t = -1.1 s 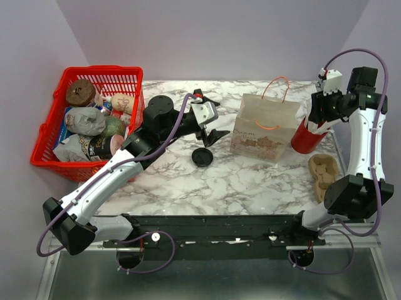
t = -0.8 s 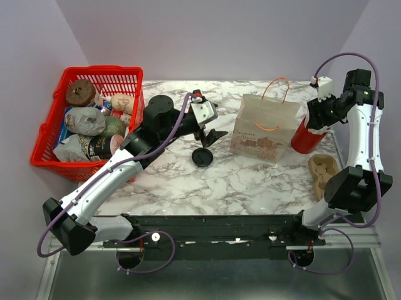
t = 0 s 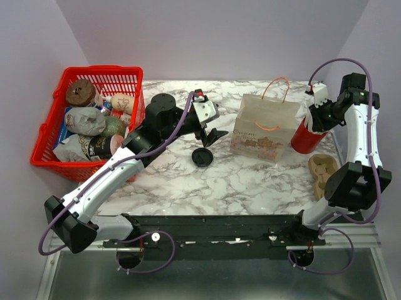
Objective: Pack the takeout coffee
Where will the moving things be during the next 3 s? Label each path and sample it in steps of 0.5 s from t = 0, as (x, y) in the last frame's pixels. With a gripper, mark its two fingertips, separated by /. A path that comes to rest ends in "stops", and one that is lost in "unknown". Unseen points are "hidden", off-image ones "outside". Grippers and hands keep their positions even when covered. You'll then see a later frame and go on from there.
white wrapped straw: (311, 128) (314, 120) (309, 101) (299, 106) (290, 118) (294, 113) (297, 108)
robot's left gripper: (219, 107)/(229, 131) (221, 106)/(230, 130) (224, 103)/(234, 126) stops
robot's right gripper: (313, 130)/(315, 128) (325, 109)/(325, 109) (332, 95)/(332, 95) (323, 97)/(323, 97) (317, 97)/(317, 97) (320, 78)/(320, 78) (314, 100)/(330, 91)

